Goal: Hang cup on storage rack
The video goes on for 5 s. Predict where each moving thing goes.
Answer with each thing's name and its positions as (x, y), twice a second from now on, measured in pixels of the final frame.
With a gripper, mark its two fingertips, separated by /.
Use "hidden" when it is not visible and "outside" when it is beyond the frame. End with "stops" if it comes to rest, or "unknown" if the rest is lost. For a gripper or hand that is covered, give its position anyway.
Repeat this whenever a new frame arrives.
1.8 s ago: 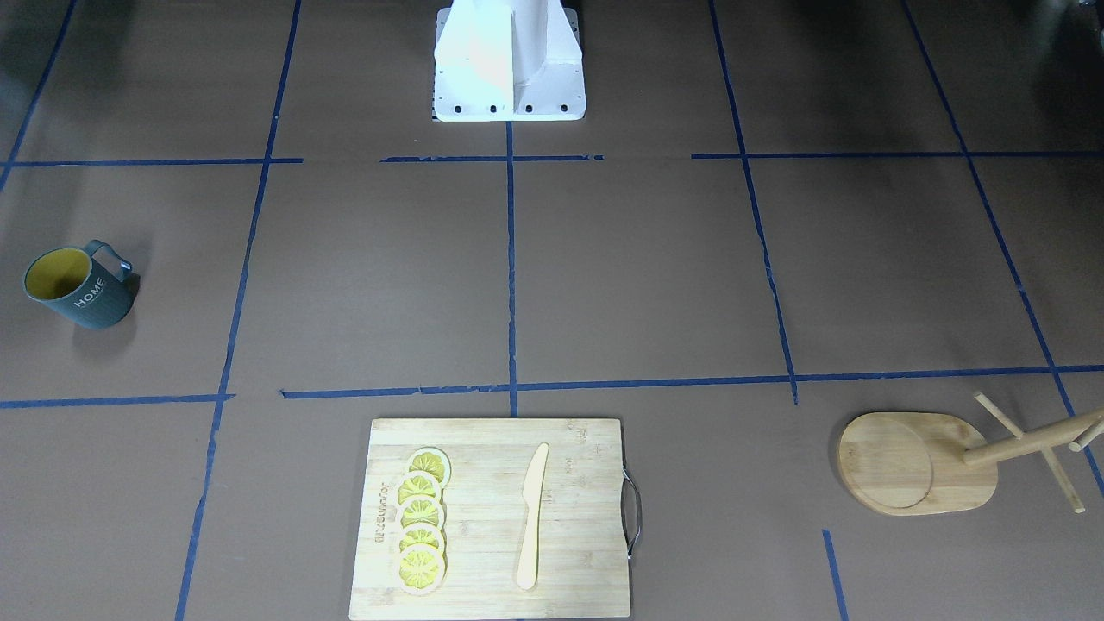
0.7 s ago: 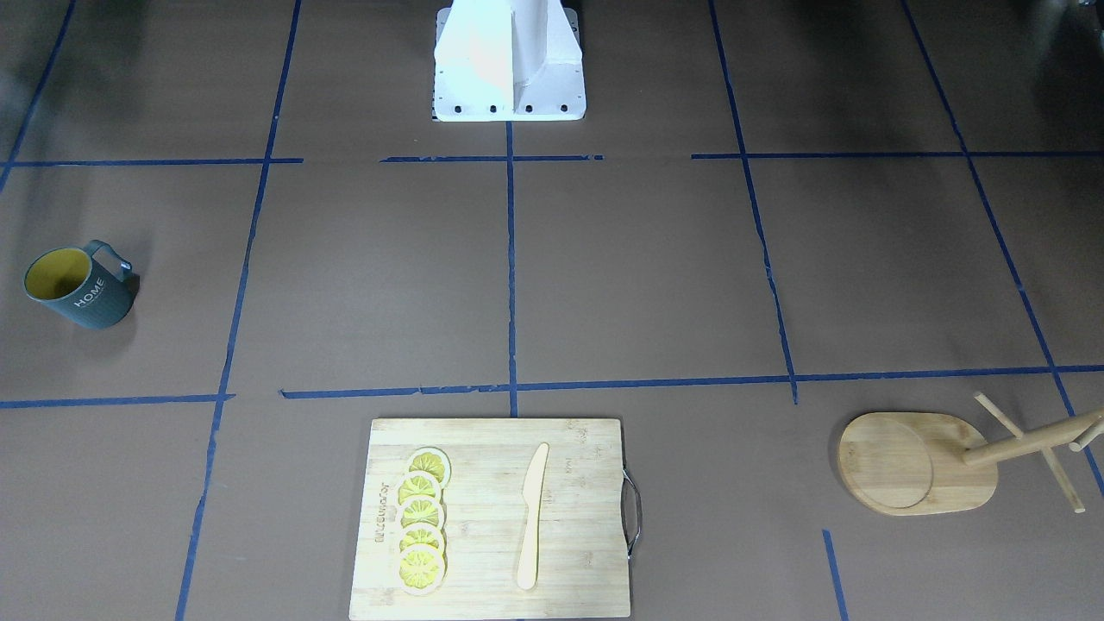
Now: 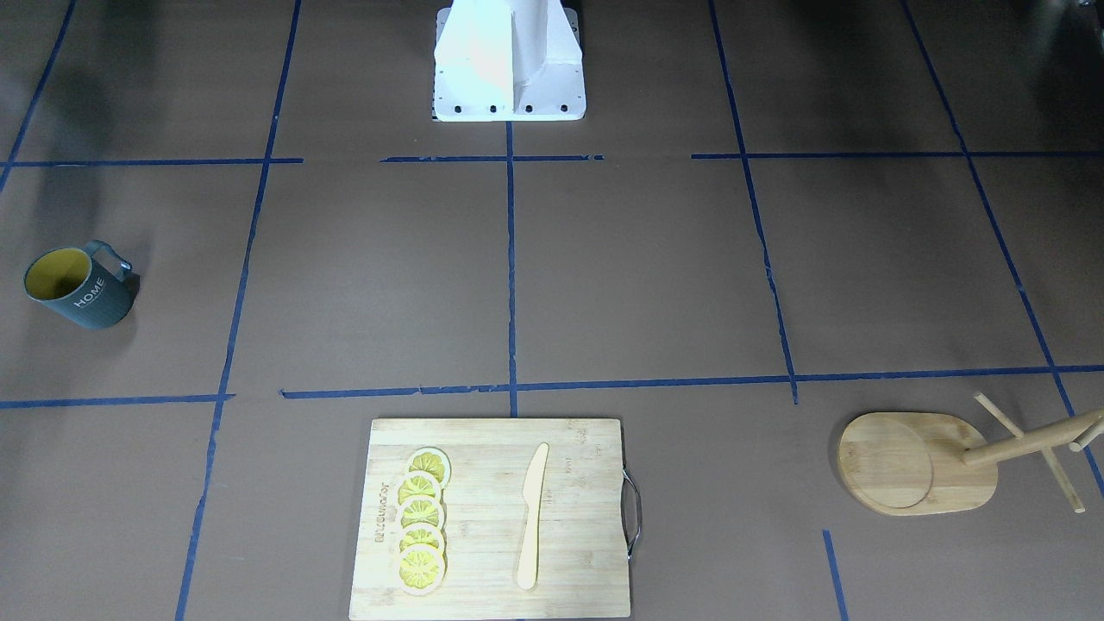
blue mug with yellow interior: (81, 286) (81, 286) (81, 286) (81, 286) (81, 286) (94, 282) (133, 282) (261, 281) (368, 274) (473, 268) (506, 263)
robot's right gripper: outside (10, 271)/outside (34, 275)/outside (60, 276)/outside (70, 289)/(27, 308) (60, 295)/(56, 297) (88, 294)/(85, 295) (223, 289)/(220, 291) (390, 263)/(386, 264) (466, 259)/(463, 259) (479, 251)/(476, 251)

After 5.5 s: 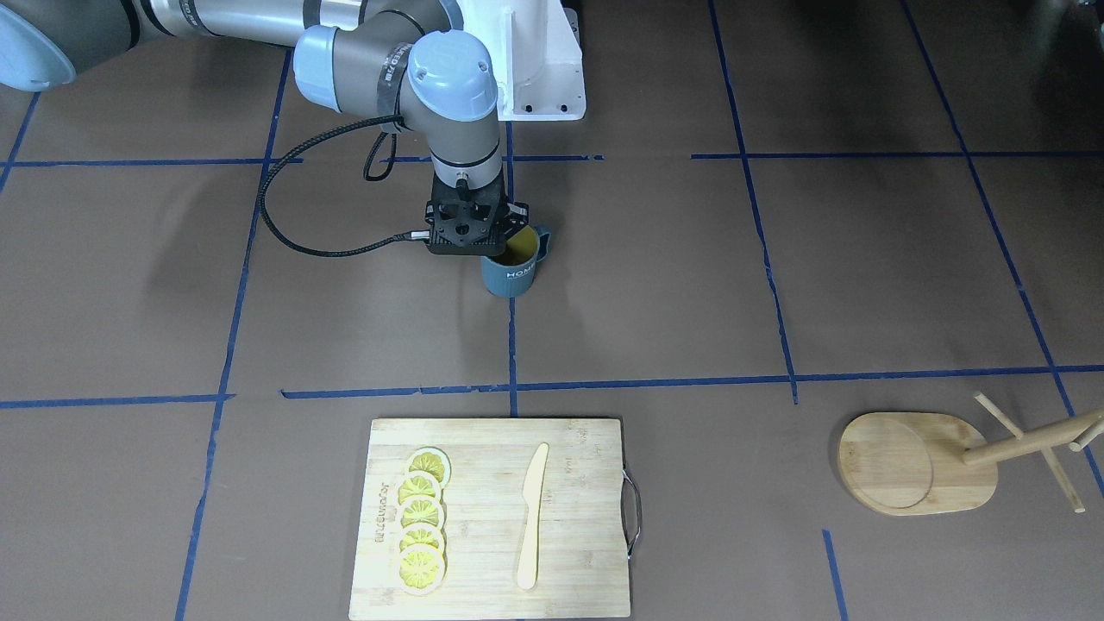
robot's left gripper: outside outside outside outside outside outside outside/(1099, 215) (1050, 246)/(988, 196) (877, 263)/(830, 208) (718, 264)/(677, 217) (610, 256)/(577, 212)
robot's right gripper: (490, 247)/(482, 247) (517, 241)/(474, 242) (446, 277)/(372, 285) (207, 350)/(122, 372) outside outside outside stops

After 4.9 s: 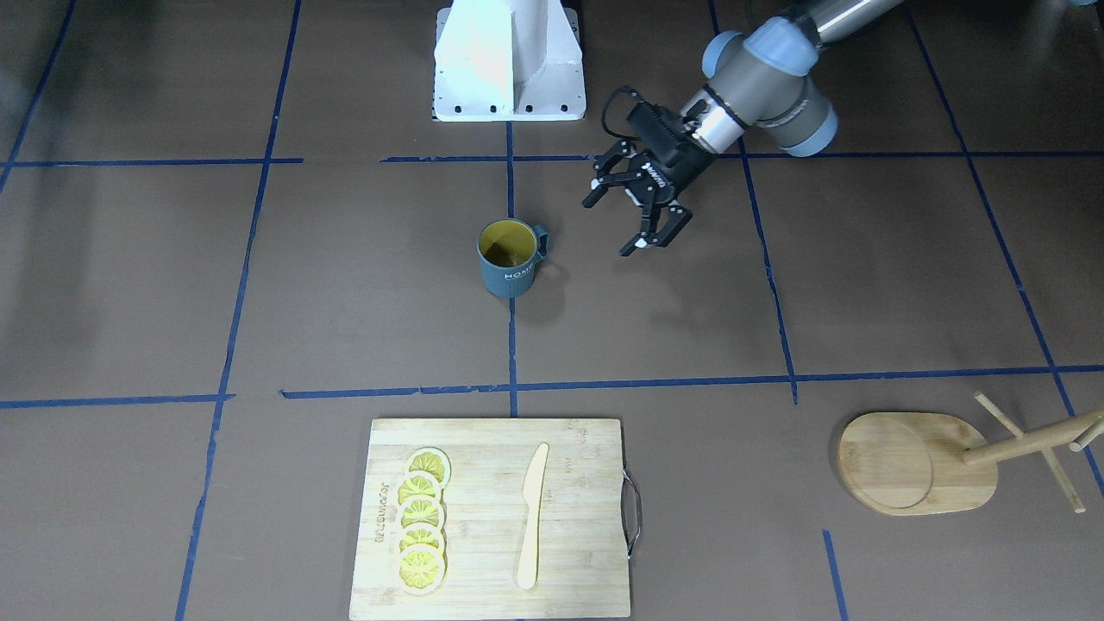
blue mug with yellow interior: (511, 259) (511, 259) (508, 258) (501, 257) (495, 256) (515, 269) (558, 294) (638, 335) (727, 376) (874, 418) (978, 459)
robot's left gripper: (620, 255)/(587, 210) (574, 261)/(545, 217) (543, 260)/(516, 219) (524, 251)/(513, 234) (518, 245)/(512, 235) (522, 247)/(513, 237) (552, 262)/(543, 252) (623, 299)/(617, 292) (707, 331)/(712, 331) (857, 369)/(876, 373) (971, 414)/(995, 420)

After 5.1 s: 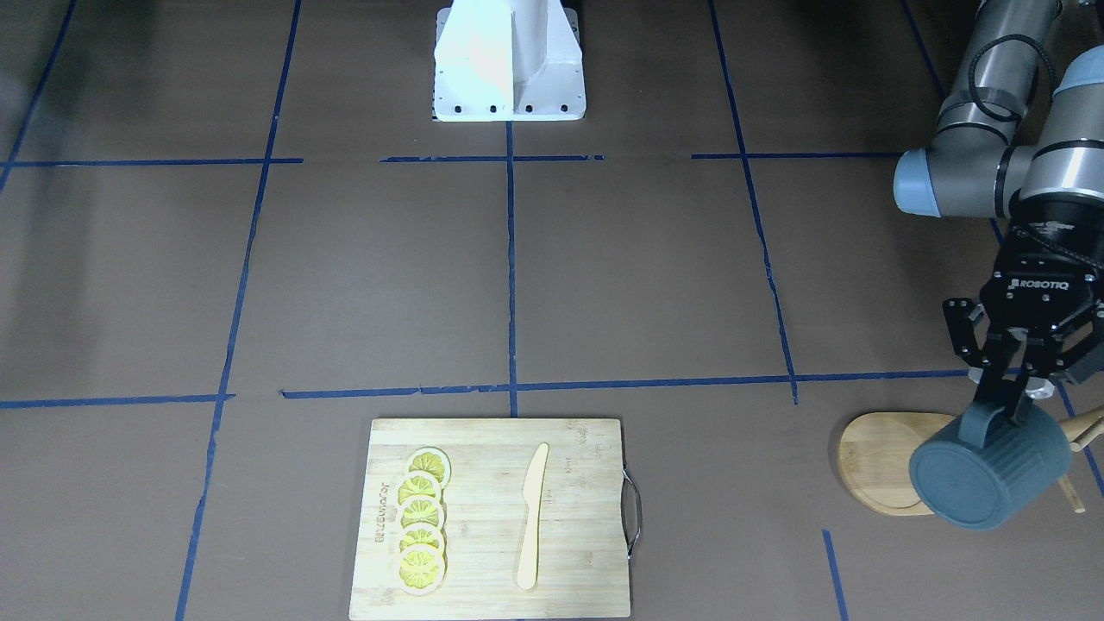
blue mug with yellow interior: (990, 464) (1019, 453) (1034, 452) (1043, 448) (1048, 443) stops
robot's left gripper: (977, 418)/(1002, 424) (1016, 416)/(1041, 422) (1030, 415)/(1054, 420) (1043, 416)/(1066, 422) (1047, 405)/(1070, 410) (1030, 399)/(1084, 410) (1023, 357)/outside (1050, 263)/outside (1032, 239)/(1072, 213) (1060, 248)/(1029, 213) outside/(1036, 252)

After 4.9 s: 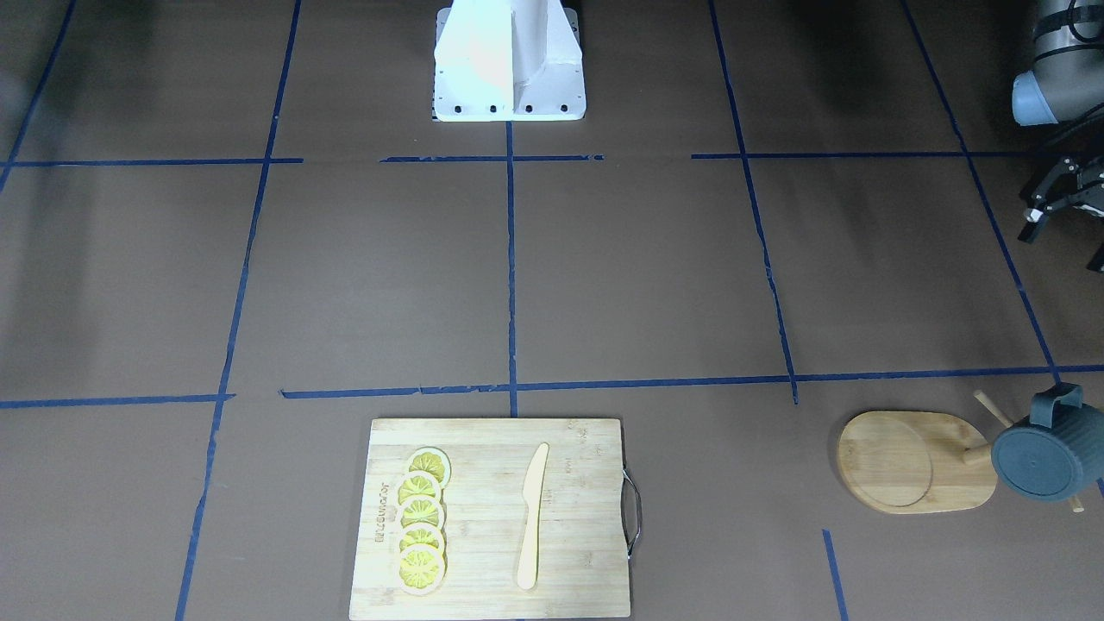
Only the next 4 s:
robot's left gripper: (1091, 272)/(1027, 245) outside outside outside outside outside outside outside outside

